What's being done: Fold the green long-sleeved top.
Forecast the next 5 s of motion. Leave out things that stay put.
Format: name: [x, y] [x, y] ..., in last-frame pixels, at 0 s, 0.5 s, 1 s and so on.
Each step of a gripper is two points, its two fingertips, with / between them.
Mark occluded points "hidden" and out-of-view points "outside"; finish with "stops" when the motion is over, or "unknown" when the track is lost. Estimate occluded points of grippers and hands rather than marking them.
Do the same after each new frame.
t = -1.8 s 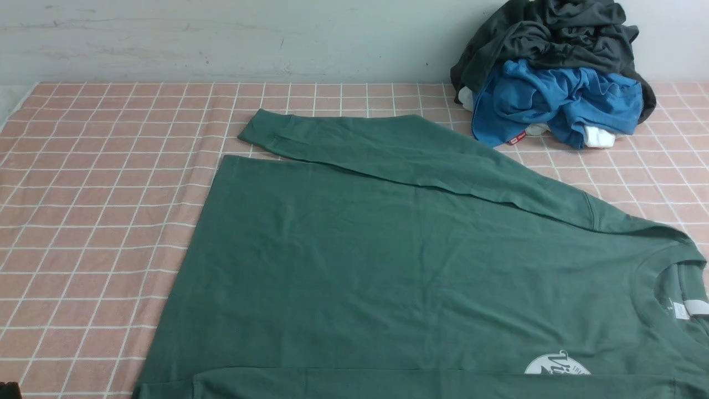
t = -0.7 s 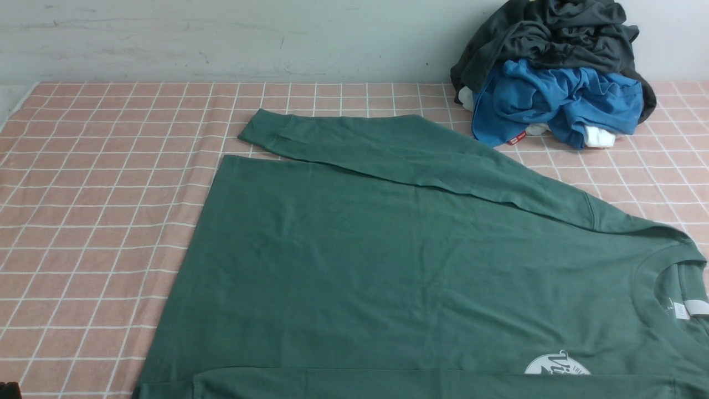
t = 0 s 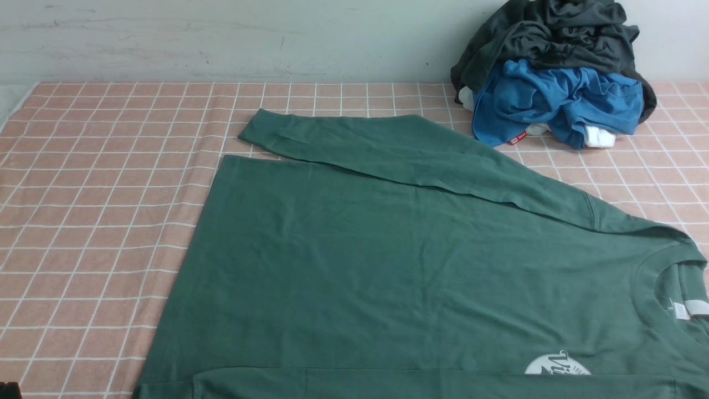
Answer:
robot's left gripper: [9, 398]/[9, 398] [11, 397]/[11, 397] [63, 368]/[63, 368] [36, 327]/[36, 327] [69, 347]/[72, 349] outside [185, 370]/[224, 395] [206, 389]/[207, 389] [220, 271]/[221, 272] [248, 198]/[248, 199] [226, 189]/[247, 198]
robot's right gripper: outside outside outside outside outside [647, 394]/[647, 394] [635, 375]/[635, 375] [634, 372]/[634, 372] [634, 360]/[634, 360] [647, 330]/[647, 330] [634, 296]/[634, 296]

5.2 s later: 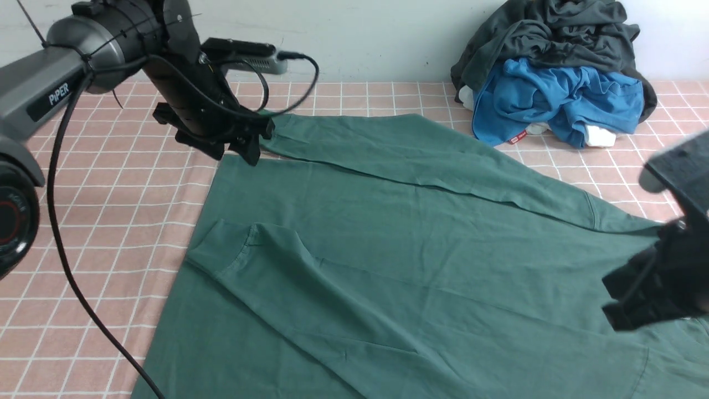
green long-sleeved top: [412, 279] [412, 279] [412, 279] [412, 279] [412, 281] [409, 289] [409, 298] stops
robot's left gripper: [225, 156]/[254, 161] [247, 135]/[273, 133] [241, 136]/[266, 134] [277, 137]/[280, 137] [278, 74]/[280, 74] [224, 31]/[226, 31] [174, 286]/[176, 286] [167, 371]/[171, 372] [160, 394]/outside outside outside
robot's right gripper: [616, 286]/[616, 286] [581, 242]/[581, 242] [572, 257]/[572, 257] [571, 259]/[571, 259] [585, 236]/[585, 236] [641, 210]/[641, 210] [648, 213]/[648, 213] [644, 240]/[644, 240] [600, 388]/[600, 388] outside outside

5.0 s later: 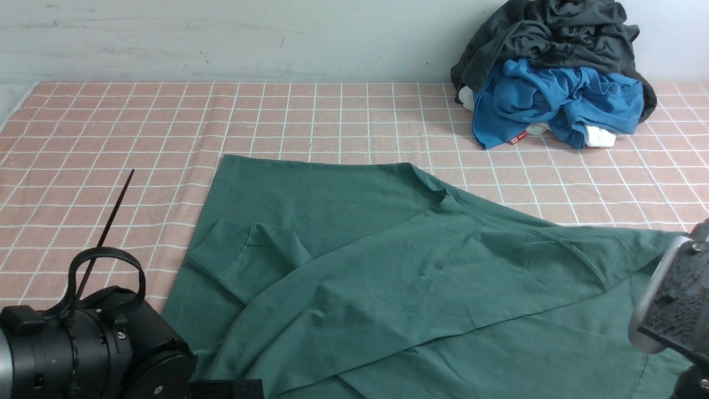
robot's right gripper: outside outside outside outside outside outside outside outside/[635, 394] outside/[588, 398] outside outside

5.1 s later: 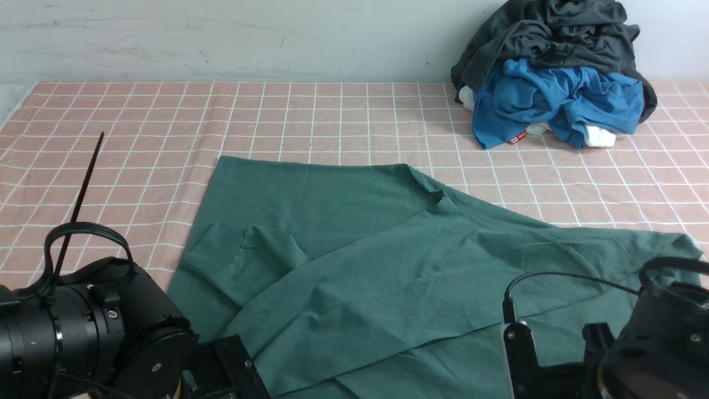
green long-sleeved top: [408, 300] [407, 271] [413, 236] [422, 227] stops
robot's left gripper: outside [146, 269]/[147, 270] [197, 158]/[198, 159] [209, 158]/[217, 165] [179, 156]/[206, 168] [235, 188]/[235, 188] [246, 193]/[246, 193] [223, 303]/[223, 303] [233, 304]/[233, 304] [235, 238]/[235, 238] [249, 251]/[249, 251]
robot's right gripper: outside [573, 256]/[573, 253] [553, 167]/[554, 166] [532, 170]/[537, 163] [541, 141]/[565, 131] [437, 206]/[446, 201] [502, 148]/[510, 148] [535, 181]/[544, 178] [594, 239]/[604, 237] outside [665, 241]/[677, 241]

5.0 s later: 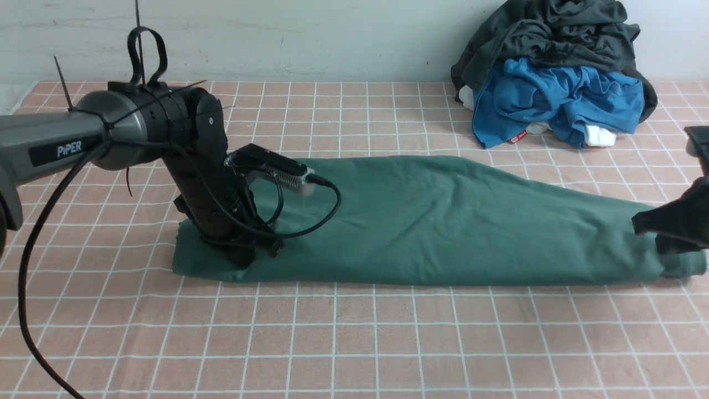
green long-sleeved top: [424, 224] [424, 224] [424, 224] [424, 223] [436, 214] [455, 199] [427, 224] [421, 229] stops
robot's left gripper: [247, 261]/[247, 261] [222, 277]/[222, 277] [223, 277]/[223, 277] [223, 277]/[223, 277] [208, 231]/[208, 231] [154, 145]/[154, 145] [114, 210]/[114, 210] [76, 262]/[76, 262] [91, 287]/[91, 287] [36, 293]/[36, 293] outside
robot's right gripper: [664, 246]/[676, 246] [655, 270]/[674, 270] [661, 265]/[708, 270] [655, 259]/[669, 261] outside [569, 29]/[573, 28] [341, 164]/[349, 162] [349, 157]/[383, 137] [355, 263]/[383, 245] [404, 167]/[437, 145] [565, 121]/[587, 106]

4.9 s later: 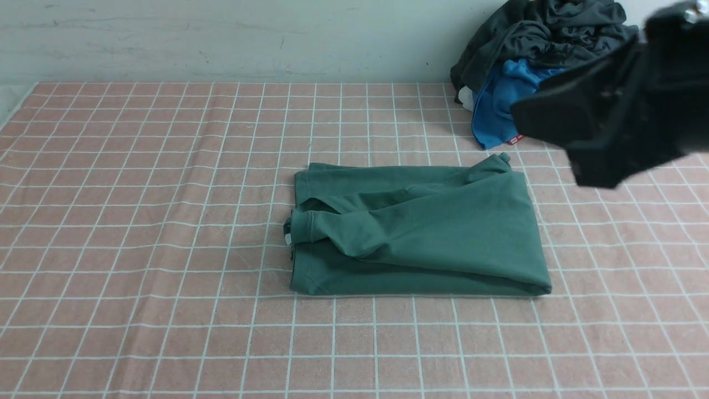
robot's right gripper: [522, 116]/[547, 98] [693, 144]/outside [680, 185]/[697, 170] [671, 194]/[672, 194] outside outside outside stops

